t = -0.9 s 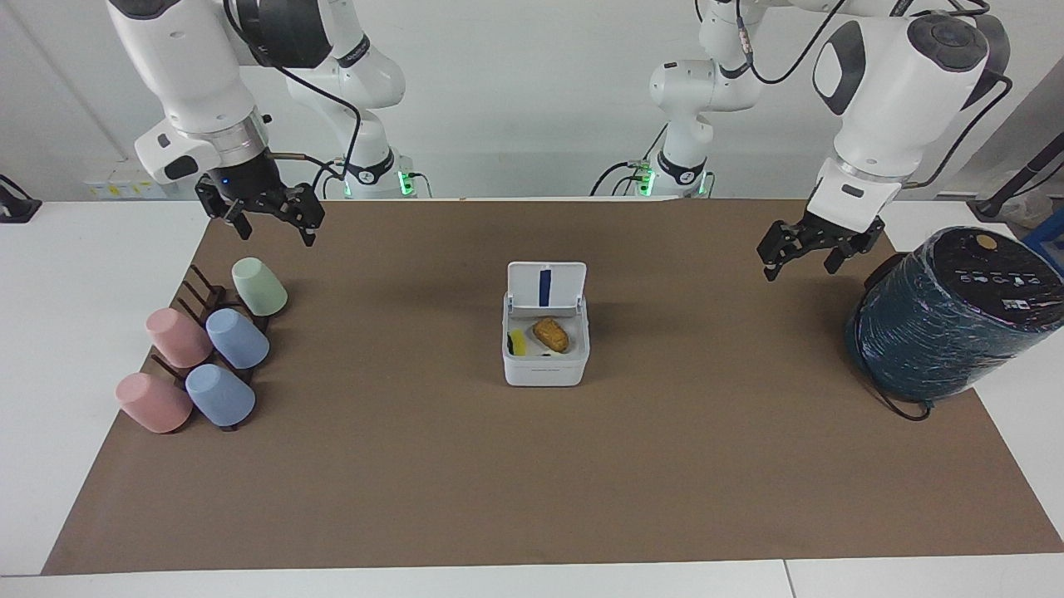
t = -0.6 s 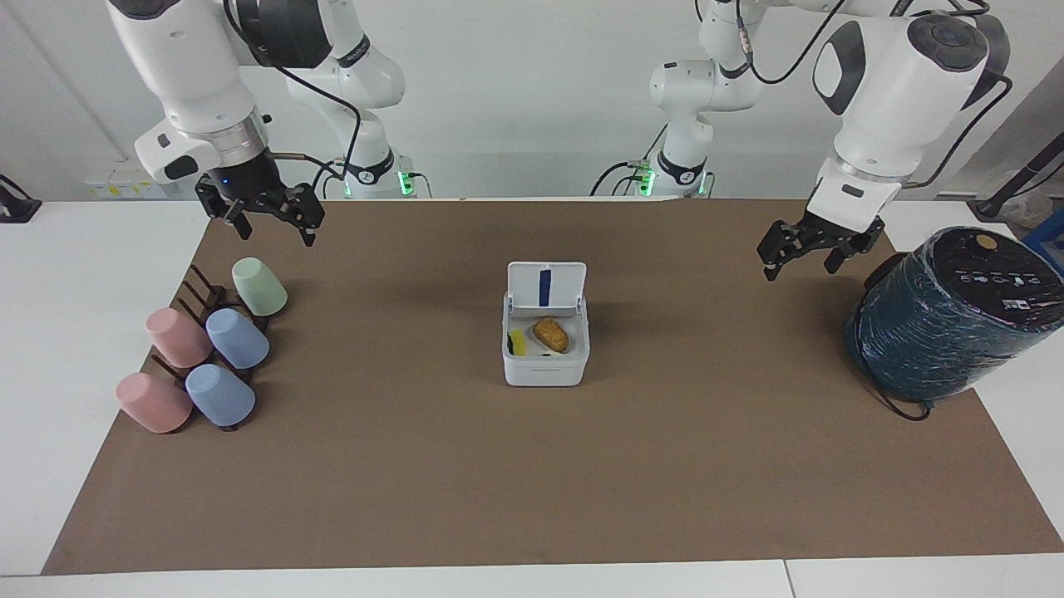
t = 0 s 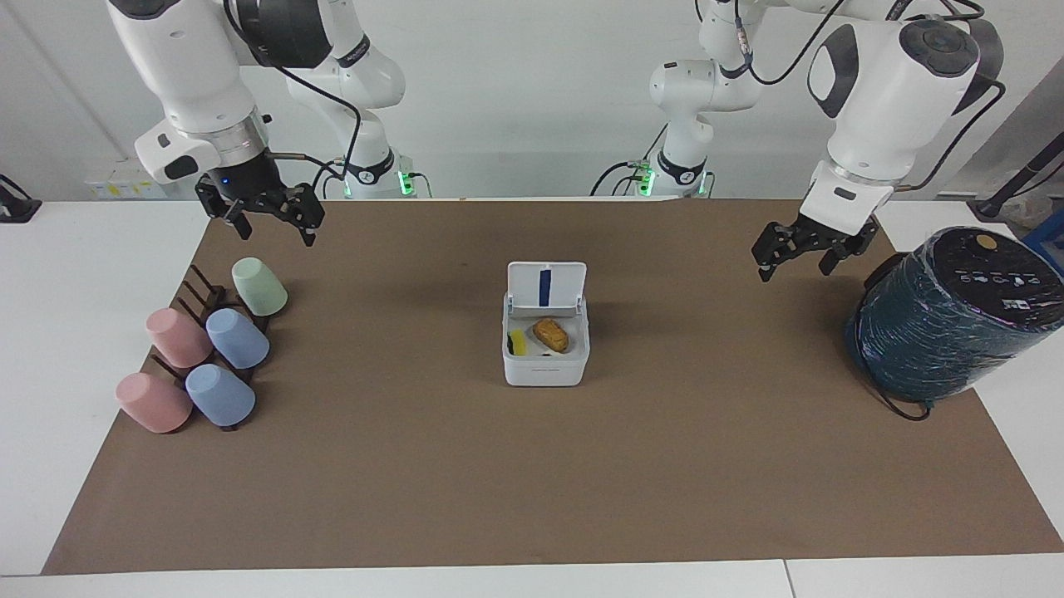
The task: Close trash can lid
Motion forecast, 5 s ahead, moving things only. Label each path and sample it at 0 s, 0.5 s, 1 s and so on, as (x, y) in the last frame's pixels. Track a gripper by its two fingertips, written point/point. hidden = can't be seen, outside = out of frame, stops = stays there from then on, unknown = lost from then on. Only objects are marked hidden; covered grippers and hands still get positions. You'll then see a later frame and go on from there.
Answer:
white trash can lid: (547, 284) (547, 284) (547, 284) (547, 284) (547, 284) (547, 284) (545, 291) (545, 301) (545, 312) (545, 320) (545, 322)
robot's left gripper: (766, 277)/(822, 271) (757, 269)/(787, 266) (713, 246)/(714, 246) (619, 240)/(620, 240) (563, 245)/(563, 245) (556, 262)/(557, 262) (549, 285)/(550, 285) (566, 312)/(567, 312) (564, 326)/(565, 326) (558, 346)/(558, 346) (556, 354)/(557, 354)

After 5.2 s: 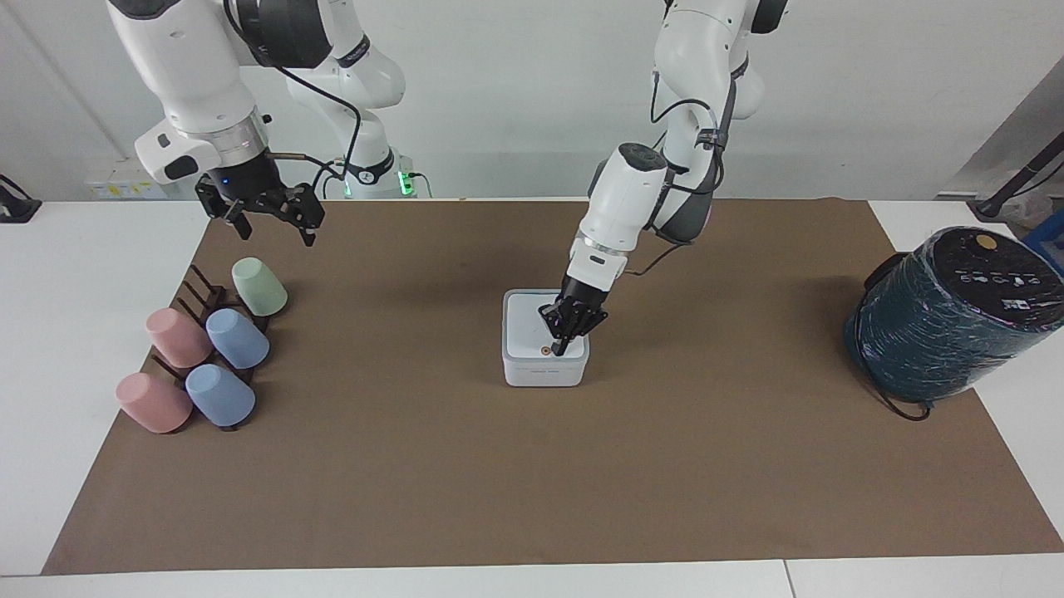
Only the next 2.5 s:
robot's left gripper: (556, 355)/(556, 355) (556, 353)/(557, 353) (598, 323)/(598, 323) (701, 305)/(702, 305) (778, 282)/(796, 283) (774, 266)/(828, 267)

